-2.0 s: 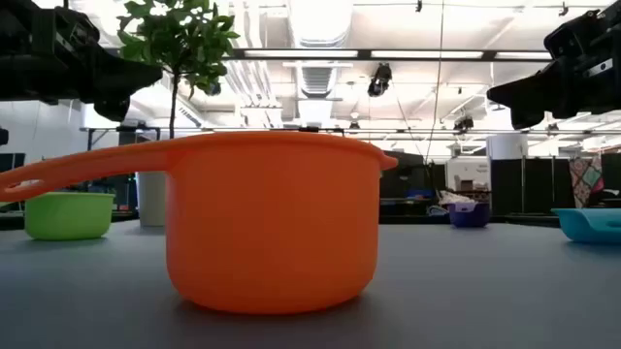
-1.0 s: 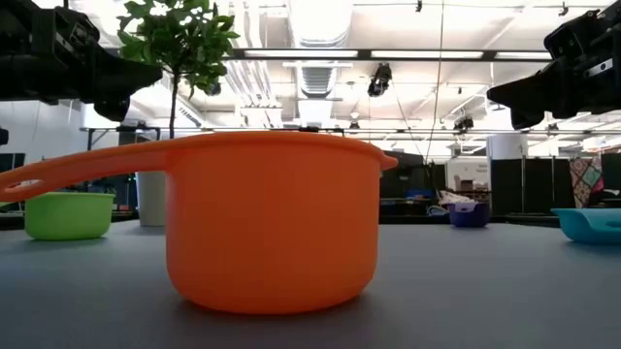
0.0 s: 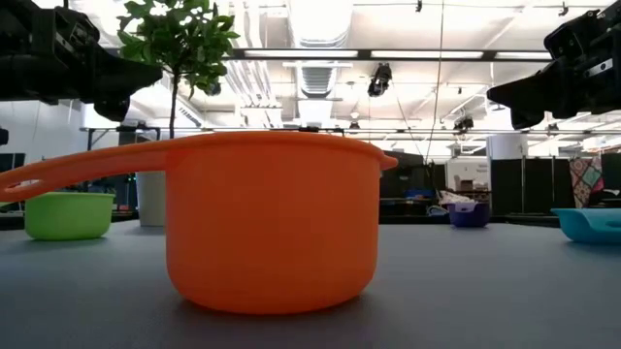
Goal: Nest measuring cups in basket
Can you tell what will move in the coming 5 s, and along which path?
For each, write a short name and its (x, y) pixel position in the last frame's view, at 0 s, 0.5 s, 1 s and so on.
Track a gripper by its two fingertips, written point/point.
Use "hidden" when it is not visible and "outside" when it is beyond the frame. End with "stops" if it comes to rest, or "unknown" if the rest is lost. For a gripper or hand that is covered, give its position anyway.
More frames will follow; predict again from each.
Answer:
green measuring cup: (66, 214) (66, 214) (66, 214) (66, 214) (66, 214) (66, 214) (66, 214) (66, 214) (66, 214) (66, 211) (79, 176)
robot's left gripper: (160, 75)/(160, 75) (160, 75)/(160, 75) (160, 75)/(160, 75) (160, 74)/(160, 74) (163, 85)/(163, 85) (172, 100)/(172, 99) (121, 148)/(134, 139) (29, 179)/(59, 169) (9, 198)/(46, 192) (18, 204)/(32, 203) (66, 159)/(66, 159)

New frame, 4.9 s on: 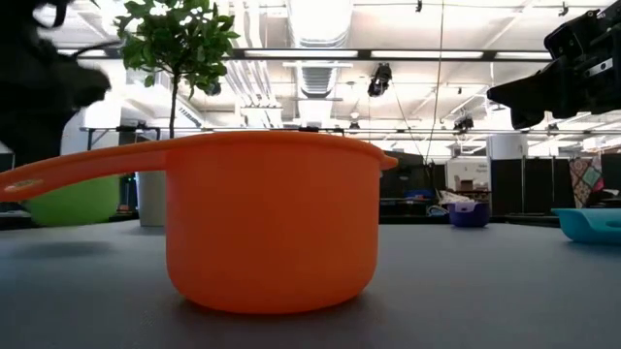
orange measuring cup: (250, 215) (250, 215) (250, 215) (250, 215) (250, 215) (248, 180) (256, 209) (258, 215) stops
green measuring cup: (68, 199) (123, 83) (191, 22) (230, 33) (244, 72) (260, 157) (265, 193) (266, 200) stops
robot's left gripper: (51, 177)/(52, 177) (126, 72)/(126, 72) (198, 19)/(198, 19) (244, 23)/(244, 23) (241, 92)/(241, 92) (241, 126)/(242, 126) (235, 135)/(245, 120) outside outside outside outside
robot's right gripper: (492, 105)/(492, 105) (492, 105)/(492, 105) (492, 105)/(492, 105) (492, 105)/(492, 105) (492, 105)/(492, 105) (492, 105)/(492, 105) (492, 105)/(492, 105) (492, 105)/(492, 105) (492, 105)/(492, 105) (488, 94)/(488, 94) (480, 53)/(480, 53)

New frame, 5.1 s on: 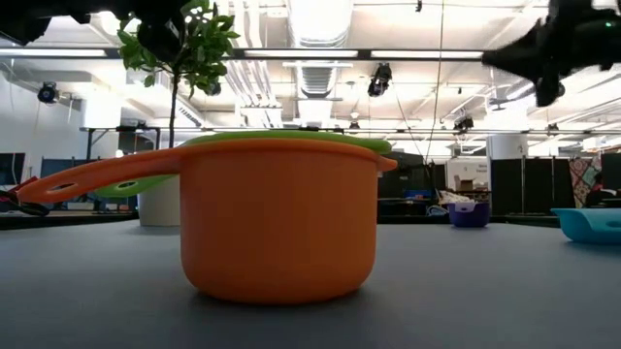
purple measuring cup: (469, 214) (469, 214) (469, 214) (462, 210) (465, 209) (468, 208) (465, 207) (457, 205) (447, 186) (422, 121) (378, 84)
robot's left gripper: outside outside outside outside outside outside outside outside outside (226, 1)/outside (256, 12)/outside
robot's right gripper: (480, 69)/(480, 70) (474, 123)/(484, 127) (468, 161)/(491, 166) (477, 189)/(496, 190) (475, 187)/(484, 187) (474, 168)/(487, 165) (485, 179)/(492, 170) (483, 193)/(488, 187) (479, 171)/(479, 171) (457, 111)/(457, 111) (420, 87)/(420, 87)

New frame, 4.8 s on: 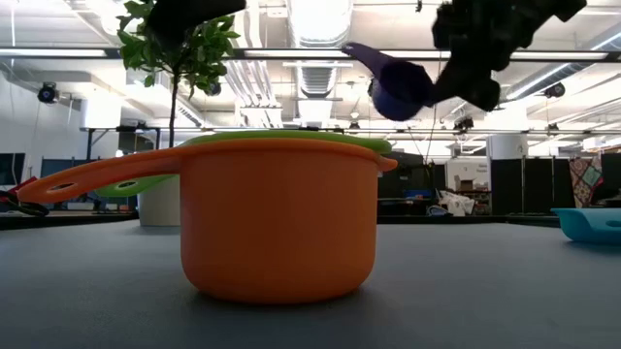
purple measuring cup: (397, 85) (349, 82) (372, 129) (431, 186) (458, 216) (454, 218) (454, 215) (453, 208) (419, 156) (343, 31) (288, 53)
robot's left gripper: (245, 3)/outside (261, 32)/outside (259, 44)/outside (254, 71)/(257, 21) (255, 91)/(256, 45) (255, 91)/(255, 45) (255, 90)/(255, 45) (256, 90)/(255, 45) (237, 72)/(232, 27) (201, 13)/outside (196, 1)/outside
robot's right gripper: (435, 89)/(435, 89) (401, 84)/(401, 84) (381, 86)/(381, 86) (417, 130)/(417, 130) (438, 134)/(435, 137) (472, 171)/(482, 176) (469, 186)/(477, 194) (463, 190)/(466, 192) (417, 130)/(417, 130) (358, 44)/(358, 44) (309, 62)/(309, 63)

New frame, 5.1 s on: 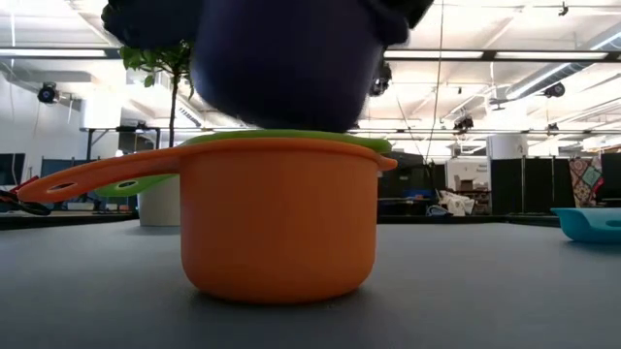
orange measuring cup: (258, 215) (265, 215) (270, 214) (270, 214) (270, 214) (270, 214) (270, 214) (270, 214) (270, 214) (278, 214) (284, 214)
green measuring cup: (266, 200) (273, 199) (277, 199) (277, 199) (277, 199) (277, 199) (277, 199) (277, 199) (277, 199) (284, 199) (289, 200)
purple measuring cup: (278, 56) (279, 137) (279, 185) (279, 185) (279, 185) (279, 185) (279, 185) (279, 185) (279, 185) (286, 186) (291, 187)
yellow measuring cup: hidden hidden hidden hidden hidden hidden hidden (505, 39) (361, 29) (304, 62) (287, 105)
robot's left gripper: (195, 1)/outside (195, 7)/outside (193, 8)/outside (202, 27)/outside (206, 21)/outside (205, 21)/outside (208, 18)/outside (212, 17)/outside outside stops
robot's right gripper: (306, 70)/(306, 70) (319, 87)/(317, 90) (429, 30)/(403, 55) outside outside outside outside (480, 35)/(480, 35) (360, 39)/(361, 39) (333, 115)/(334, 116) (335, 114)/(347, 132)

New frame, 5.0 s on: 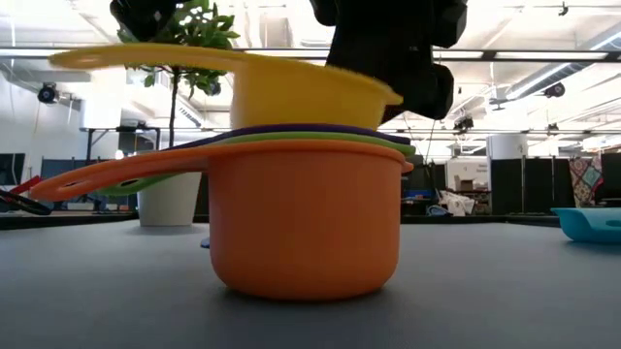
orange measuring cup: (284, 214) (298, 214) stops
green measuring cup: (289, 200) (302, 201) stops
yellow measuring cup: (287, 105) (299, 167) stops
teal measuring cup: (595, 225) (595, 225) (595, 225) (595, 225) (595, 225) (595, 225) (595, 225) (575, 224) (492, 174) (394, 55) (326, 45)
robot's left gripper: outside outside (194, 13)/outside (196, 31)/outside (199, 26)/outside (199, 26)/outside (199, 26)/outside (200, 24)/outside (207, 24)/outside (207, 27)/outside (180, 53)/(169, 7)
robot's right gripper: (335, 114)/(347, 132) (387, 75)/(390, 105) (526, 111)/(527, 109) (576, 145)/(583, 146) (582, 188)/(586, 182) (574, 208)/(566, 199) (572, 213)/(560, 203) (565, 211)/(559, 206) (501, 173)/(501, 174) (403, 58)/(403, 59) (342, 83)/(342, 83)

